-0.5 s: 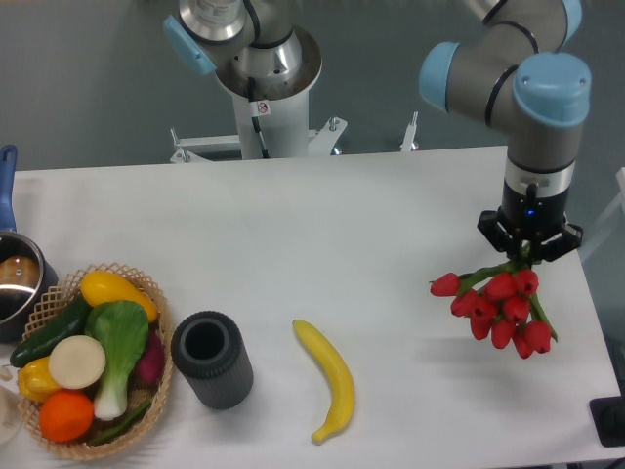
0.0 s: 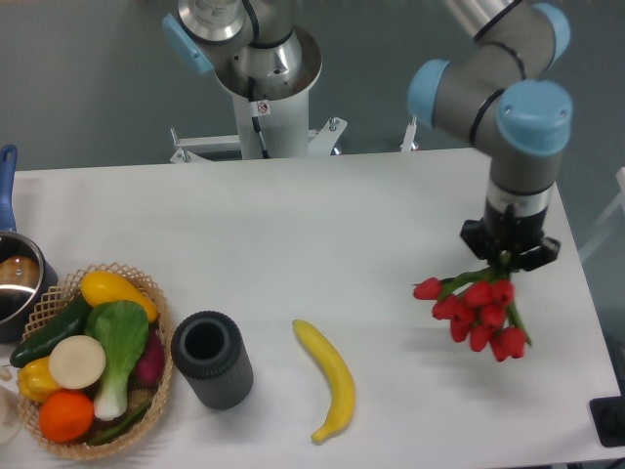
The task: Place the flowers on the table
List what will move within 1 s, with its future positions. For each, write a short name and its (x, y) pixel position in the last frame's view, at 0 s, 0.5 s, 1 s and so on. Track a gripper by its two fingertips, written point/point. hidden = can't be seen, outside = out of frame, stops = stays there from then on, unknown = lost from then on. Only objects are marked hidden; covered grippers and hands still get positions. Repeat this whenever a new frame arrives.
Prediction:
bunch of red tulips: (478, 308) (437, 315) (429, 328)
robot gripper: (498, 266)/(510, 269) (451, 281)/(467, 286) (437, 285)/(470, 298)

